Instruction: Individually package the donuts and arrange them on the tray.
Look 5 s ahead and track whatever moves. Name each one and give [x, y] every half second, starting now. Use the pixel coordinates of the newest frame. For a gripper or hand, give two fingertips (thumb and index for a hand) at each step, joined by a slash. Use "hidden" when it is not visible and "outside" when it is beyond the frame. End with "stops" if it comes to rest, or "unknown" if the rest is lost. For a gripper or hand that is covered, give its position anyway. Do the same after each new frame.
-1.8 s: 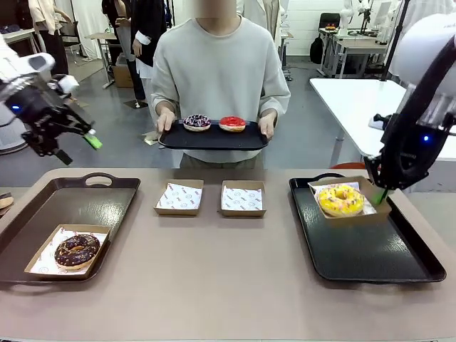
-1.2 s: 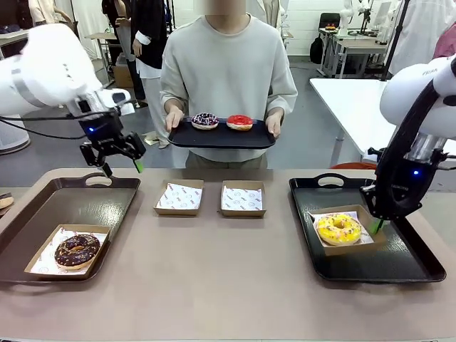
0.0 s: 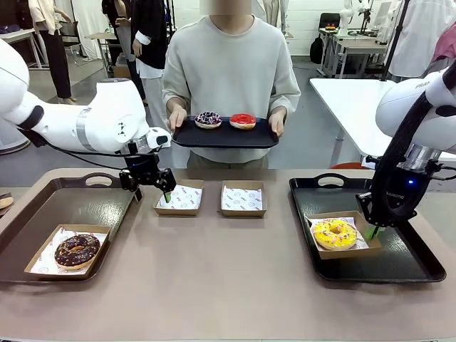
yellow sprinkled donut: [335, 234] [335, 234] [339, 237] [344, 239] [346, 241] [339, 242] [334, 243] [332, 243] [335, 247] stops
paper-lined cardboard box: [343, 234] [343, 234] [347, 236] [351, 238] [353, 240] [346, 240] [341, 241] [339, 241] [342, 245] stops
robot's left gripper: [168, 201]/[141, 200] [170, 204]/[143, 203] [170, 205]/[143, 204] [170, 205]/[143, 204] [171, 200]/[144, 199] [175, 199]/[148, 199] [176, 197]/[148, 197] [175, 198]/[147, 198] [166, 199]/[159, 199] [165, 199]/[158, 199] [162, 198]/[162, 198]
robot's right gripper: [369, 239]/[369, 239] [369, 239]/[369, 239] [369, 239]/[369, 239] [373, 239]/[373, 239] [382, 242]/[382, 242] [376, 240]/[375, 240] [367, 244]/[366, 244] [366, 244]/[365, 244] [373, 245]/[357, 243] [381, 243]/[348, 236] [386, 236]/[351, 227]

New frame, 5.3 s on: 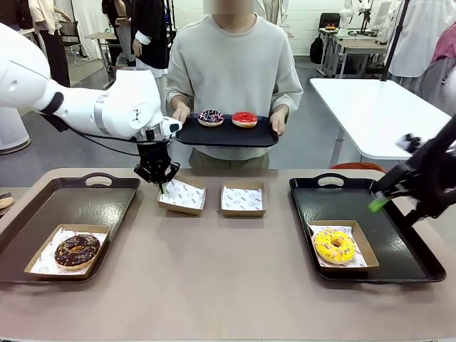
paper-lined cardboard box: [182, 195] [191, 167] [192, 161] [193, 159] [193, 159] [193, 159] [193, 160] [193, 160] [193, 160] [193, 160] [162, 162]
chocolate donut with white drizzle: [211, 118] [210, 118] [210, 118] [210, 118] [208, 114] [203, 136] [199, 158] [198, 162] [198, 162] [198, 162] [167, 164]
red glazed donut: [244, 119] [244, 119] [244, 118] [244, 119] [243, 119] [242, 118] [243, 119] [241, 120] [237, 122] [233, 125] [237, 123]
small black serving tray: [227, 130] [227, 130] [227, 130] [227, 130] [226, 130] [225, 130] [227, 130] [225, 132] [220, 133] [215, 135] [219, 134]
hand on the left: [181, 124]/[176, 128] [180, 122]/[176, 126] [198, 116]/[206, 116] [204, 118]/[220, 116] [201, 116]/[220, 114] [204, 134]/[219, 136] [206, 148]/[218, 152] [197, 143]/[204, 147] [183, 137]/[184, 140] [169, 130]/[163, 133] [172, 128]/[167, 132]
hand on the right: [275, 130]/[280, 134] [274, 130]/[279, 134] [274, 129]/[279, 133] [274, 129]/[279, 133] [273, 129]/[279, 133] [273, 129]/[278, 133] [274, 129]/[279, 134] [272, 131]/[277, 135] [268, 132]/[273, 137] [263, 134]/[269, 139] [267, 132]/[272, 137]
robot's left gripper: [163, 193]/[163, 193] [171, 165]/[170, 165] [173, 157]/[173, 157] [173, 154]/[172, 154] [173, 155]/[172, 155] [173, 155]/[172, 155] [173, 155]/[172, 155] [173, 155]/[172, 155] [173, 155]/[172, 155] [173, 155]/[172, 155] [161, 151]/[161, 151]
robot's right gripper: [402, 227]/[372, 212] outside outside outside outside outside outside outside outside outside [451, 199]/[451, 164]

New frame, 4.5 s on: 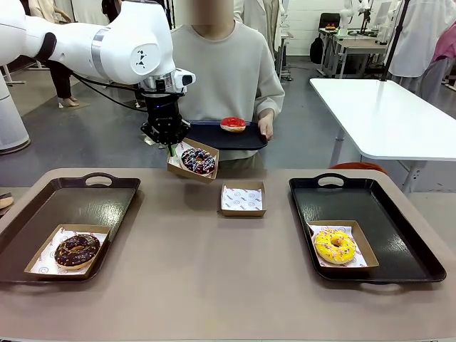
paper-lined cardboard box: [193, 160] [162, 162] [130, 164] [104, 167] [102, 172] [99, 176] [97, 179] [95, 181] [92, 192] [94, 198] [96, 198]
chocolate donut with white drizzle: [198, 162] [167, 164] [135, 166] [110, 169] [108, 173] [105, 178] [103, 181] [102, 182] [98, 194] [99, 199] [102, 200]
red glazed donut: [233, 125] [237, 123] [240, 121] [243, 120] stops
small black serving tray: [215, 135] [219, 134] [223, 132] [227, 130] stops
hand on the left: [169, 130]/[163, 133] [172, 128]/[167, 132] [176, 127]/[171, 131] [179, 125]/[174, 130] stops
hand on the right: [263, 134]/[269, 139] [267, 132]/[272, 137] [271, 130]/[276, 135] [274, 129]/[279, 133] stops
robot's left gripper: [173, 155]/[172, 155] [161, 151]/[161, 151] [99, 157]/[99, 157] [80, 164]/[80, 165] [75, 174]/[75, 174] [76, 176]/[76, 176] [76, 176]/[76, 176] [75, 178]/[75, 178] [71, 189]/[70, 189] [72, 194]/[72, 194] [77, 194]/[77, 194]
robot's right gripper: outside [451, 199]/[451, 164] [379, 151]/[362, 122] [334, 155]/[310, 136] [311, 173]/[286, 157] [309, 176]/[284, 160] [310, 176]/[284, 160] [307, 175]/[280, 164] [290, 175]/[262, 171] [278, 185]/[250, 180] [278, 196]/[251, 194]

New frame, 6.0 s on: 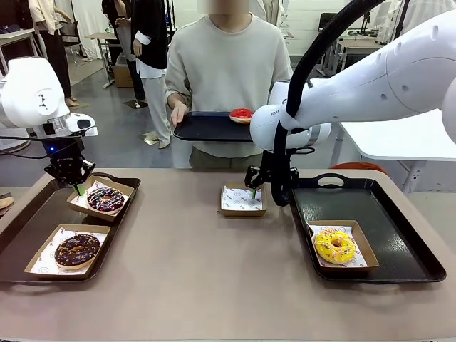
paper-lined cardboard box: [242, 199] [242, 199] [243, 199] [242, 198] [242, 177] [243, 157] [243, 151] stops
red glazed donut: [242, 116] [241, 116] [240, 116] [240, 116] [241, 116] [241, 117] [240, 116] [237, 112] [234, 109] [232, 128] [236, 146]
hand on the left: [179, 122]/[175, 125] [178, 122]/[174, 125] [177, 122]/[173, 125] [177, 122]/[172, 125] [177, 122]/[172, 126] [182, 114]/[175, 121] [195, 106]/[188, 115] [212, 109]/[213, 112] [228, 111]/[239, 110] [230, 130]/[243, 129] [236, 142]/[247, 145]
robot's left gripper: [81, 194]/[80, 194] [89, 194]/[72, 194] [93, 192]/[68, 192] [95, 189]/[66, 190] [89, 177]/[62, 186] [6, 148]/outside outside outside stops
robot's right gripper: [281, 200]/[253, 198] [269, 202]/[260, 201] [264, 201]/[263, 201] [264, 201]/[263, 201] [259, 178]/[258, 178] [267, 155]/[267, 155] [263, 150]/[262, 150] stops

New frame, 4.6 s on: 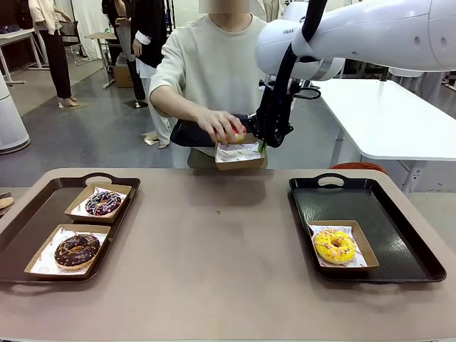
paper-lined cardboard box: [239, 152] [240, 153] [240, 153] [240, 154] [261, 159] [288, 165] [314, 172] [319, 178] [319, 180] [325, 184] [327, 189]
red glazed donut: [232, 133] [236, 149] [237, 153] [238, 153] [258, 159] [283, 167] [308, 174] [313, 181] [313, 182] [320, 186] [321, 191]
small black serving tray: [222, 131] [223, 132] [221, 133] [214, 133] [225, 130] [241, 126] [257, 123] [286, 116] [311, 108] [337, 109] [358, 116]
hand on the left: [229, 134]/[242, 133] [237, 144]/[248, 147] [192, 127]/[187, 133] [168, 128]/[161, 132] [179, 128]/[174, 133] [197, 127]/[193, 133] [214, 126]/[212, 133] [255, 121]/[254, 129] [308, 118]/[305, 125] [347, 123]/[344, 131] [370, 130]/[367, 138]
hand on the right: [270, 130]/[275, 134] [271, 130]/[276, 135] [268, 130]/[273, 135] [261, 130]/[266, 135] [271, 126]/[273, 130] [285, 120]/[284, 123] [299, 114]/[295, 117] [315, 102]/[310, 105] [321, 92]/[317, 96] [333, 94]/[328, 98] [346, 101]/[340, 105]
robot's right gripper: [261, 152]/[260, 152] [261, 152]/[260, 152] [261, 152]/[260, 152] [261, 152]/[260, 152] [288, 140]/[287, 140] [335, 142]/[335, 142] [339, 168]/[339, 168] [339, 178]/[338, 178] [339, 178]/[338, 178] [343, 182]/[343, 182] [347, 189]/[346, 189]

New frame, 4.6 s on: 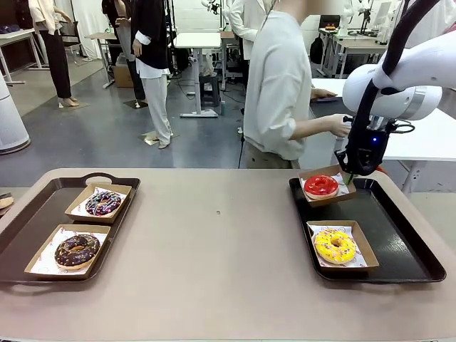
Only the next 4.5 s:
paper-lined cardboard box: [327, 185] [327, 190] [327, 196] stops
red glazed donut: [321, 187] [321, 192] [321, 197] stops
small black serving tray: [342, 110] [361, 118] [381, 127] [385, 129] stops
hand on the left: [354, 124]/[351, 133] [375, 131]/[371, 140] [395, 139]/[391, 146] [399, 141]/[395, 148] [399, 141]/[395, 149] [399, 141]/[396, 149] stops
hand on the right: [336, 95]/[330, 98] [348, 103]/[343, 107] [360, 111]/[356, 115] [364, 114]/[359, 117] [365, 115]/[360, 117] stops
robot's right gripper: [346, 184]/[345, 184] [346, 191]/[345, 191] [358, 192]/[331, 189] [357, 190]/[331, 188] [359, 188]/[331, 186] [397, 162]/[374, 146] [452, 161]/[450, 131] [452, 188]/[455, 157] [450, 197]/[454, 166] [449, 197]/[453, 167]

